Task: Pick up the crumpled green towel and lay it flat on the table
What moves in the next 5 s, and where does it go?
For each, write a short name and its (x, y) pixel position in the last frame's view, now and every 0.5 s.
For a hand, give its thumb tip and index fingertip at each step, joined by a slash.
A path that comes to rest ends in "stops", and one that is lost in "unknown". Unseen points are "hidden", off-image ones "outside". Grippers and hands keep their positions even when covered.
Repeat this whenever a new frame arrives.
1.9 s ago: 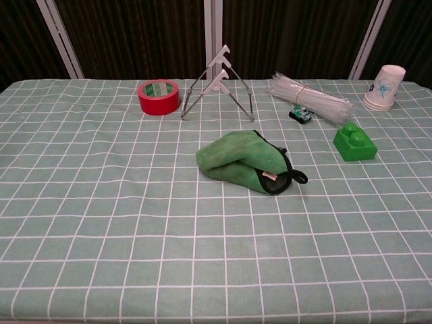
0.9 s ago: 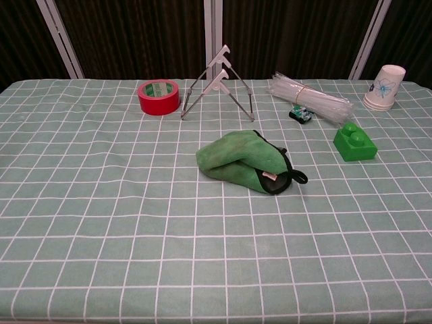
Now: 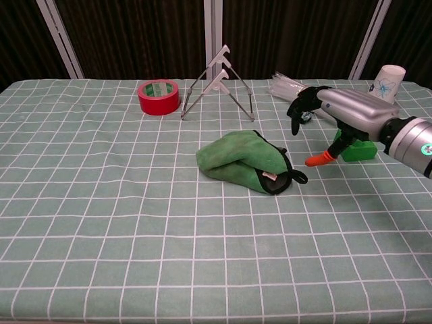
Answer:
green towel with black trim: (246, 162) (240, 162) (235, 165) (233, 165) (234, 157) (213, 105) (177, 88) (163, 90) (154, 94) (152, 95) (157, 90)
left robot hand: outside outside outside outside outside (23, 105)/(41, 53) (97, 105)/(102, 81) (136, 110)/(133, 102) (147, 107)/(141, 103) (142, 123)/(136, 115) (134, 135)/(126, 124)
right robot hand: (306, 163)/(294, 134) (275, 164)/(259, 132) (259, 176)/(242, 152) (247, 164)/(233, 153) (231, 124)/(216, 110) (185, 18)/(175, 7) (160, 3)/(150, 1) (141, 11)/(129, 3) (120, 17)/(107, 7) (118, 17)/(105, 9) (142, 6)/(129, 3)

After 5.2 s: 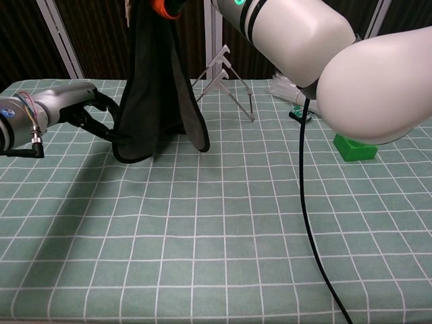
green towel with black trim: (159, 88) (157, 84) (161, 78) (175, 73) (161, 55) (169, 117) (172, 144) (179, 164) (187, 184) (193, 196) (194, 198)
left robot hand: (131, 140)/(121, 127) (129, 142)/(117, 130) (101, 127)/(99, 111) (65, 59)/(65, 46) (51, 30)/(48, 17) (67, 113)/(61, 105) (72, 150)/(60, 140) (85, 188)/(94, 172) (87, 211)/(121, 166) (91, 205)/(120, 156) (86, 193)/(112, 145)
right robot hand: (152, 2)/(138, 0) (157, 0)/(142, 0) (184, 0)/(169, 0) (219, 0)/(206, 0) outside (232, 84)/(227, 72) (243, 127)/(236, 114) (258, 165)/(246, 155) (270, 198)/(258, 192) (279, 226)/(257, 193) (275, 226)/(242, 155)

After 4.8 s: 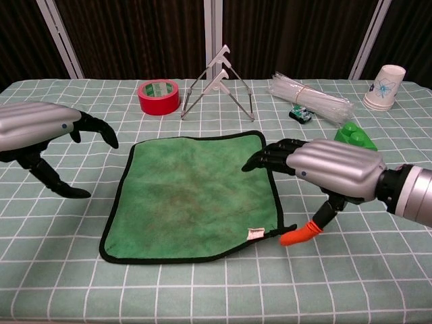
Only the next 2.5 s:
left robot hand: (90, 195)/(116, 147) (80, 189)/(107, 141) (74, 186)/(100, 139) (63, 177)/(89, 128) (49, 162)/(74, 111) outside
right robot hand: (281, 241)/(244, 169) (266, 203)/(239, 134) (264, 203)/(238, 136) (281, 220)/(249, 152) (292, 196)/(260, 123) outside

